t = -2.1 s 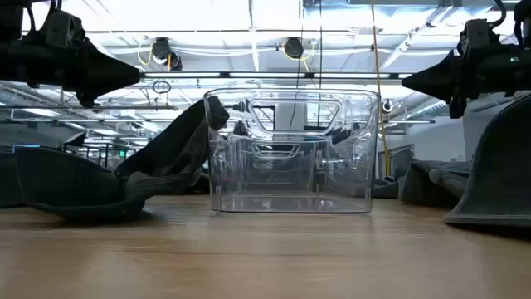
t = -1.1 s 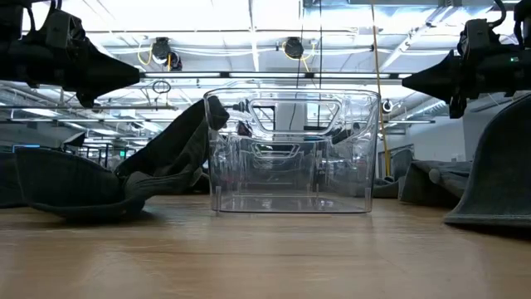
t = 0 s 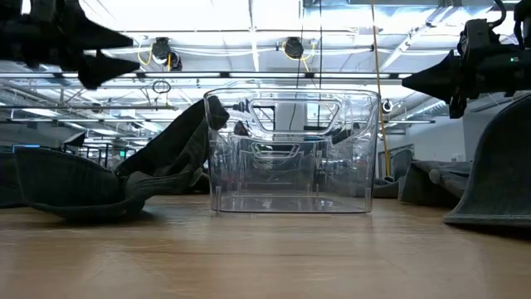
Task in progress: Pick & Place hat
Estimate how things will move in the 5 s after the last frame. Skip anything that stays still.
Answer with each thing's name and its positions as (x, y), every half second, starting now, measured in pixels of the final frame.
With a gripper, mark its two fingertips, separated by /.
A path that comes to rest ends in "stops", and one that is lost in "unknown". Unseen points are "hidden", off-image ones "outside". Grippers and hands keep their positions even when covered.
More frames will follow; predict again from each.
robot's left gripper: (161, 43)/(157, 18) (162, 2)/outside outside outside outside outside (194, 29)/(168, 10) (202, 58)/(176, 35) (199, 91)/(173, 74) (191, 112)/(161, 89) (180, 123)/(158, 107)

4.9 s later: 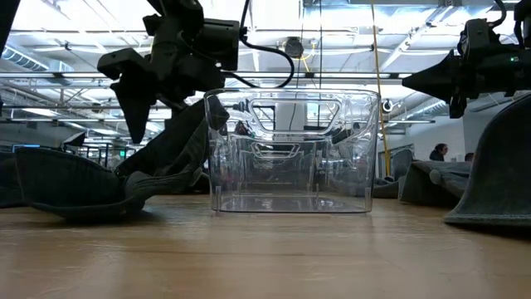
dark gray baseball cap: (122, 169) (138, 168) (116, 125) (154, 29) (236, 10) hidden hidden hidden hidden hidden hidden
robot's left gripper: (182, 125)/(155, 105) (159, 113)/(157, 111) (143, 65)/(142, 65) (176, 7)/(175, 6) outside outside outside outside outside outside outside
robot's right gripper: (404, 89)/(404, 89) (404, 89)/(404, 89) (404, 89)/(404, 89) (404, 89)/(404, 89) (404, 89)/(404, 89) (404, 89)/(404, 89) (404, 78)/(404, 78) (409, 47)/(408, 52) outside outside outside

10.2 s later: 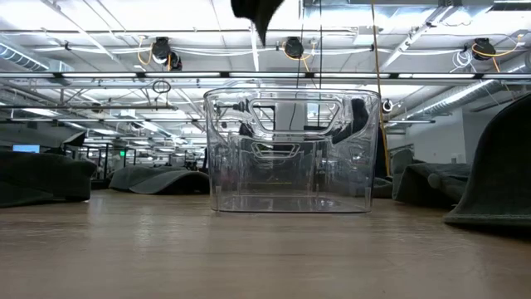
dark gray baseball cap: (258, 14) (278, 48) (279, 94) (278, 127) (273, 140) (272, 143) (272, 143) (274, 147) (280, 159) stops
robot's left gripper: outside (272, 7)/(272, 7) (264, 48)/(264, 48) (265, 75)/(265, 75) (266, 90)/(266, 90) (276, 84)/(282, 86) (266, 85)/(275, 89) (260, 83)/(268, 89) (254, 75)/(266, 86) (286, 54)/(301, 55) (316, 34)/(322, 29)

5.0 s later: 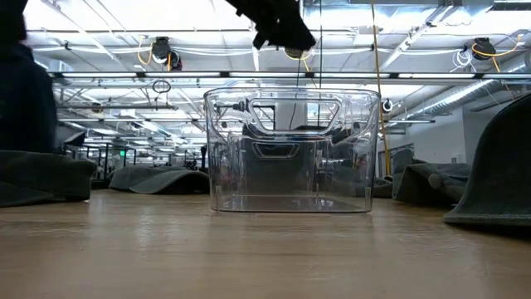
robot's left gripper: (316, 34)/(322, 29) outside outside outside outside outside outside (61, 25)/(61, 25) (64, 65)/(64, 65) (92, 87)/(74, 82) (94, 115)/(70, 110)

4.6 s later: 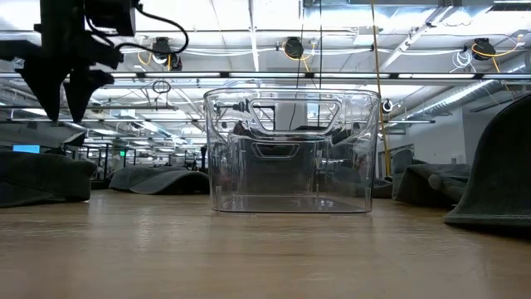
dark gray baseball cap: (43, 179) (43, 179) (43, 179) (43, 179) (43, 179) (44, 179) (50, 179) (72, 177) (106, 162) (148, 132) (169, 82)
robot's left gripper: (93, 93)/(72, 87) (93, 117)/(68, 112) (100, 128)/(73, 123) (89, 138)/(58, 132) (78, 148)/(43, 140) (89, 156)/(56, 149) (74, 165)/(52, 158) (103, 154)/(101, 153) (167, 100)/(165, 99) (175, 59)/(174, 58) (179, 6)/(179, 6)

